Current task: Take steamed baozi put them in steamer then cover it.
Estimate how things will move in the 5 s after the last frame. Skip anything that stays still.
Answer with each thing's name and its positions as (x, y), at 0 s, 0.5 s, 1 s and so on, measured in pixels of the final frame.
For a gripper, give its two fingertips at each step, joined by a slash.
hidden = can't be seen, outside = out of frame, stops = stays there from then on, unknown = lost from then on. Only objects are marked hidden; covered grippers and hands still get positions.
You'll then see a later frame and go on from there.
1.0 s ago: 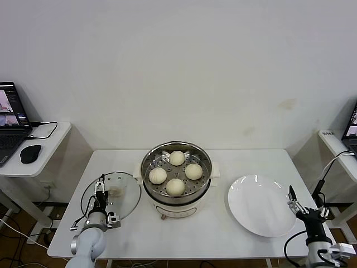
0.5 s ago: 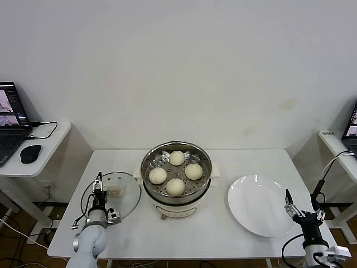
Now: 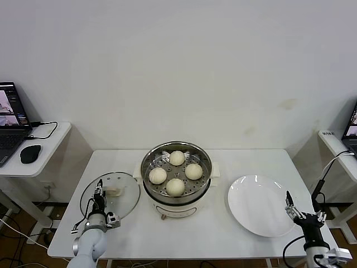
glass lid with cream handle: (110, 197) (108, 198) (100, 194) (91, 191) (97, 180) (117, 171) (150, 166) (172, 162) (178, 163) (177, 166) (176, 167)
robot's left gripper: (102, 178)/(105, 187) (103, 184)/(103, 185) (97, 181)/(98, 182) (87, 173)/(87, 174) (79, 160)/(81, 161) (104, 149)/(105, 150) (142, 147)/(143, 148) (169, 139)/(169, 140) (174, 141)/(174, 143) (175, 146)/(175, 147) (173, 147)/(173, 148)
robot's right gripper: (315, 198)/(292, 192) (315, 198)/(292, 193) (314, 194)/(291, 189) (310, 189)/(287, 184) (309, 188)/(286, 182) (312, 192)/(288, 186) (319, 196)/(294, 189) stops

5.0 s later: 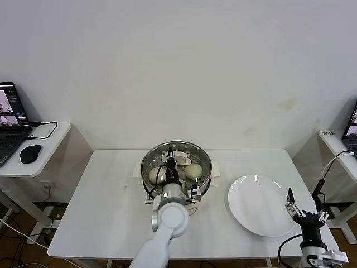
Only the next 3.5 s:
robot's left gripper: (173, 147)/(173, 148) (174, 148)/(174, 149) (173, 148)/(174, 150) (174, 149)/(174, 151) (176, 147)/(177, 156) (171, 148)/(176, 166) (139, 147)/(153, 165) (101, 176)/(127, 185)
robot's right gripper: (319, 196)/(295, 189) (318, 197)/(294, 189) (319, 197)/(295, 190) (319, 198)/(295, 190) (319, 198)/(294, 190) (317, 198)/(293, 190) (306, 200)/(281, 196) (296, 211)/(272, 209)

